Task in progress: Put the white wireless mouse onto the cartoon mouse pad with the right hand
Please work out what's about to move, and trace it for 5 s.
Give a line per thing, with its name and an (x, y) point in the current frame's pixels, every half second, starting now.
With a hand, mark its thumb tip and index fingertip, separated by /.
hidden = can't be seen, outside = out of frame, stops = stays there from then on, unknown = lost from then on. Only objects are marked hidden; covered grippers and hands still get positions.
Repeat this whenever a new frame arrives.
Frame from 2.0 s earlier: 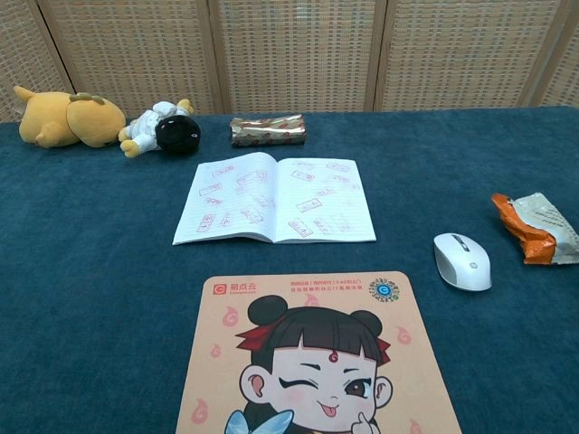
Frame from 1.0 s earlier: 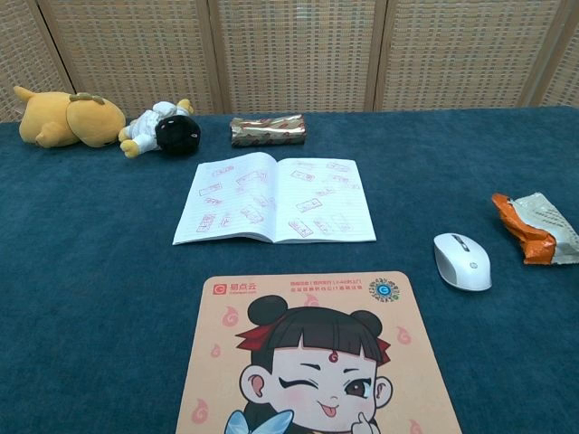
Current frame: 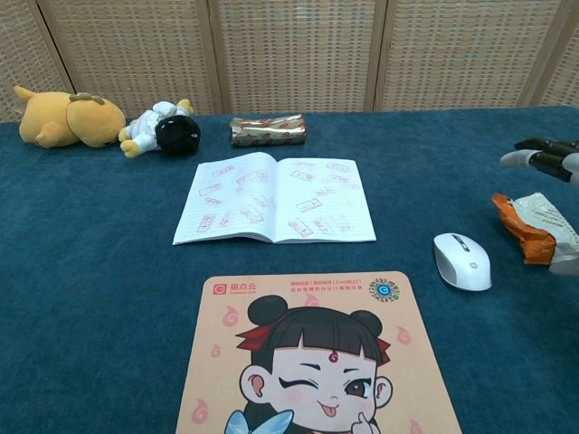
white wireless mouse: (462, 262) (462, 262) (462, 262) (460, 261) (441, 254) (437, 250) (437, 245) (435, 241) stops
five-fingered robot hand: (552, 269)/(502, 161) (533, 281)/(487, 181) (513, 285)/(470, 191) (490, 287)/(445, 196) (457, 280)/(413, 190) (441, 272)/(399, 184) (427, 268)/(387, 182) (418, 262)/(378, 179) (415, 260)/(375, 177) (437, 262)/(394, 182) (441, 258)/(402, 189)

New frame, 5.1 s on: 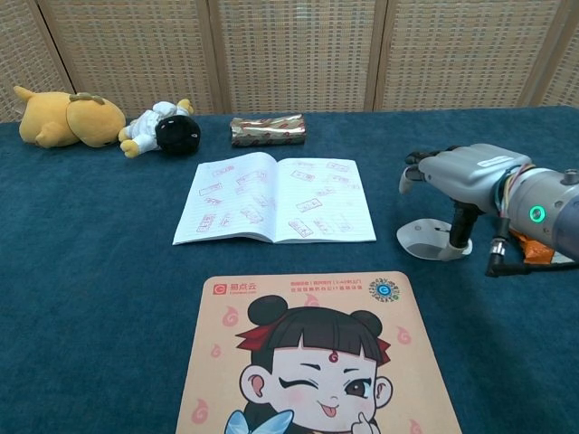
white wireless mouse: (434, 240) (434, 240) (434, 240) (434, 240) (434, 240) (434, 240) (434, 237) (431, 228) (415, 234) (387, 262) (357, 297)
five-fingered robot hand: (441, 257)/(403, 191) (438, 254)/(407, 200) (448, 259)/(420, 210) (446, 262)/(418, 213) (443, 265)/(418, 218) (438, 264)/(415, 221) (436, 260)/(414, 219) (435, 252)/(410, 210) (422, 260)/(389, 216) (399, 291)/(358, 243) (373, 328)/(327, 277)

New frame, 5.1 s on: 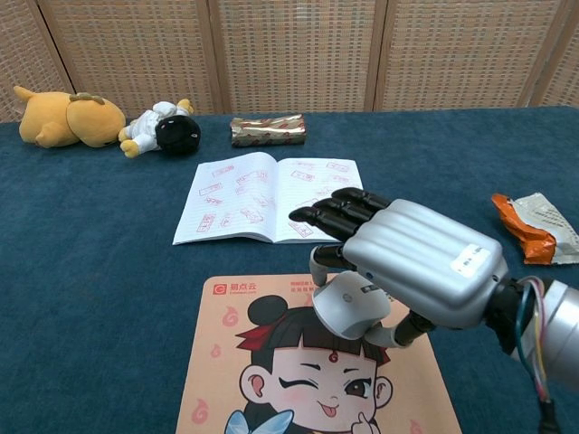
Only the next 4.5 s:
white wireless mouse: (351, 304) (326, 292) (311, 287) (309, 297) (322, 304) (323, 314) stops
five-fingered robot hand: (367, 335)/(320, 284) (341, 321)/(295, 276) (326, 316)/(282, 271) (327, 320)/(280, 283) (341, 329)/(292, 289) (351, 334)/(293, 288) (366, 309)/(306, 256) (430, 259)/(371, 181) (539, 266)/(476, 152) outside

